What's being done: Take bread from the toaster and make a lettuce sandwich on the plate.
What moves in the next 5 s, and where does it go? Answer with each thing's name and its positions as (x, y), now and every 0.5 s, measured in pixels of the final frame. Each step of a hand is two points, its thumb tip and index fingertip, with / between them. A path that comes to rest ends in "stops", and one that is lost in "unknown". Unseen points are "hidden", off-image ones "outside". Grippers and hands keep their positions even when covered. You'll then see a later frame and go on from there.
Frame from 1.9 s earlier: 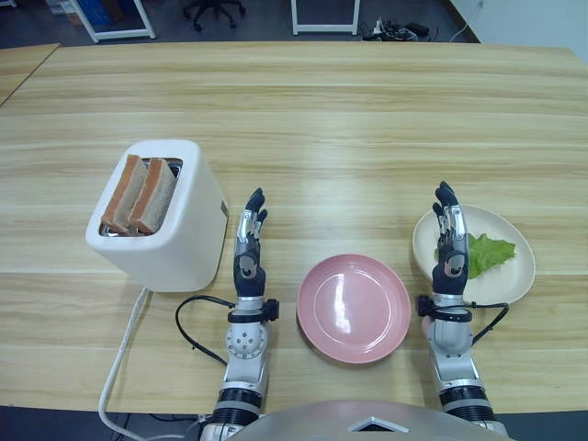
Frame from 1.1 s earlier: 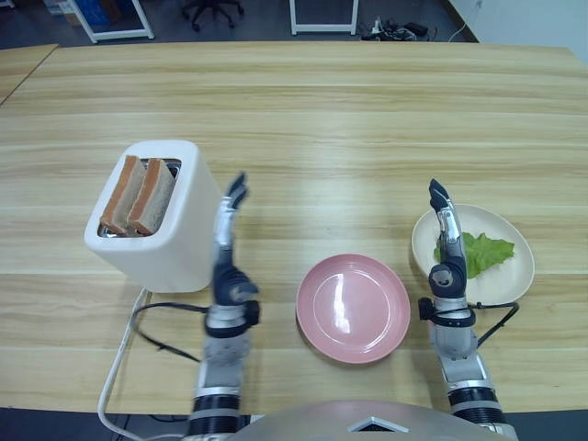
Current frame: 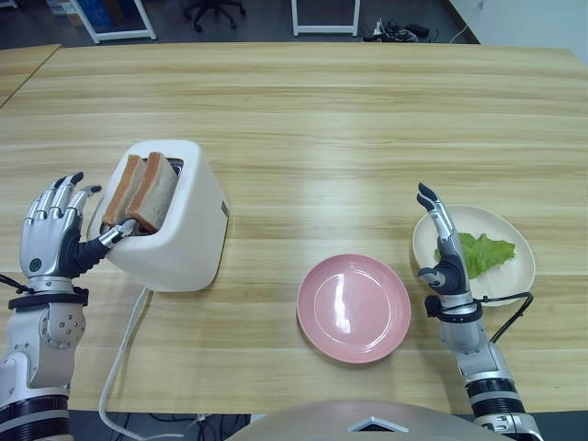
slice of bread: (129, 196) (128, 186) (53, 116) (243, 244) (362, 321) (365, 324) (359, 325) stops
green lettuce leaf: (473, 254) (473, 254) (473, 254) (473, 254) (472, 253) (474, 252) (453, 245) (405, 253) (382, 294) (365, 326) (365, 326)
pink plate: (354, 308) (354, 308) (354, 308) (356, 313) (359, 320) (361, 327) stops
cream plate: (474, 255) (474, 255) (474, 255) (474, 255) (474, 255) (479, 254) (487, 252) stops
left robot hand: (134, 222)/(99, 188) (127, 205)/(112, 187) (9, 114)/(6, 103) (220, 226)/(216, 211) (349, 304)/(348, 271) (345, 320)/(351, 256) (319, 308)/(319, 230) (270, 277)/(247, 194) (211, 249)/(160, 167) (158, 228)/(91, 157) (157, 215)/(122, 181)
right robot hand: (420, 274)/(419, 195) (418, 276)/(417, 200) (424, 273)/(427, 200) (468, 261)/(493, 199) (483, 264)/(515, 214) (476, 275)/(498, 243) (471, 265)/(482, 245) (429, 275)/(431, 244) (409, 317)/(403, 264) (395, 346)/(384, 277) (396, 342)/(386, 272)

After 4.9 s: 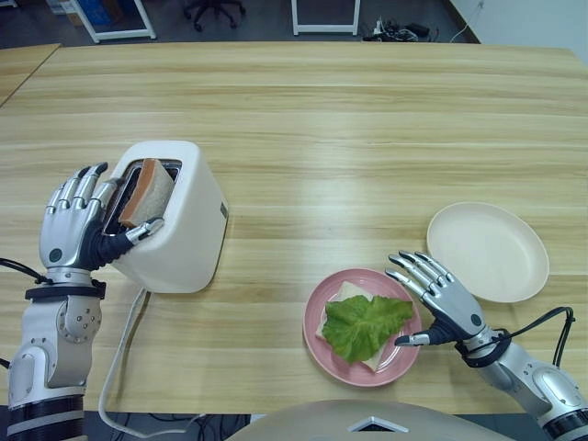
slice of bread: (359, 325) (359, 325) (359, 325) (360, 327) (362, 331) (362, 327) (358, 313) (356, 299) (358, 284) (359, 270) (360, 266)
slice of bread: (149, 197) (145, 186) (264, 239) (327, 278) (354, 307) (366, 320) (359, 307) (354, 294) (358, 277) (360, 263) (360, 258)
green lettuce leaf: (365, 326) (365, 326) (365, 326) (365, 329) (365, 335) (364, 331) (360, 314) (357, 297) (358, 282) (358, 269) (358, 264)
pink plate: (362, 327) (362, 327) (362, 327) (363, 328) (365, 330) (364, 325) (359, 311) (356, 297) (357, 282) (358, 269) (358, 266)
left robot hand: (163, 220)/(122, 181) (136, 194)/(120, 180) (239, 225)/(233, 208) (301, 252)/(300, 235) (336, 277)/(336, 262) (358, 293)/(363, 266) (363, 296)/(375, 239) (360, 304)/(378, 224) (325, 333)/(345, 258) (298, 358)/(319, 287) (301, 365)/(323, 294)
right robot hand: (396, 342)/(386, 272) (395, 342)/(386, 271) (421, 341)/(411, 249) (424, 357)/(403, 262) (411, 384)/(373, 297) (399, 394)/(354, 315) (388, 378)/(352, 308) (382, 368)/(353, 303) (402, 381)/(365, 309) (414, 389)/(373, 315) (398, 378)/(362, 315)

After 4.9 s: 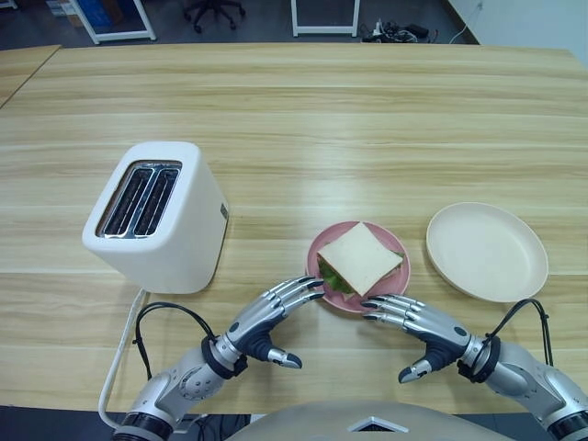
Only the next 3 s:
slice of bread: (360, 266) (361, 266) (361, 266) (361, 266) (348, 228) (344, 213) (343, 208)
slice of bread: (360, 258) (361, 257) (361, 257) (361, 257) (347, 221) (343, 206) (342, 200)
green lettuce leaf: (358, 265) (358, 263) (358, 263) (358, 263) (345, 225) (341, 211) (340, 206)
pink plate: (358, 266) (359, 266) (359, 266) (359, 266) (347, 230) (342, 215) (341, 209)
left robot hand: (300, 365)/(323, 294) (302, 364)/(323, 294) (304, 356)/(309, 326) (323, 342)/(327, 331) (333, 286)/(338, 277) (304, 268)/(306, 226) (274, 263)/(273, 188)
right robot hand: (400, 379)/(364, 316) (389, 375)/(352, 310) (388, 372)/(365, 321) (381, 349)/(374, 331) (360, 286)/(357, 277) (385, 273)/(390, 233) (414, 274)/(427, 203)

